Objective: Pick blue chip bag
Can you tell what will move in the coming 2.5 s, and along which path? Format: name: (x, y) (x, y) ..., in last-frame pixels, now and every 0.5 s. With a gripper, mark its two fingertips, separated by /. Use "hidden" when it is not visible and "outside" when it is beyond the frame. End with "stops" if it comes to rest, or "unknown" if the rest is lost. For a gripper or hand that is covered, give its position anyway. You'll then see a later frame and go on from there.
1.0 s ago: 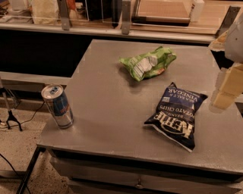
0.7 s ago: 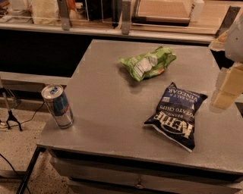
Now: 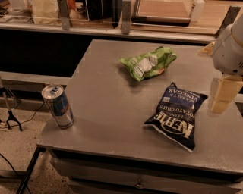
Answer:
robot gripper: (198, 53)/(211, 115) (185, 69)/(209, 124) (175, 83)/(206, 135) (176, 88)/(198, 129) (181, 95)/(191, 119) (185, 91)/(192, 113)

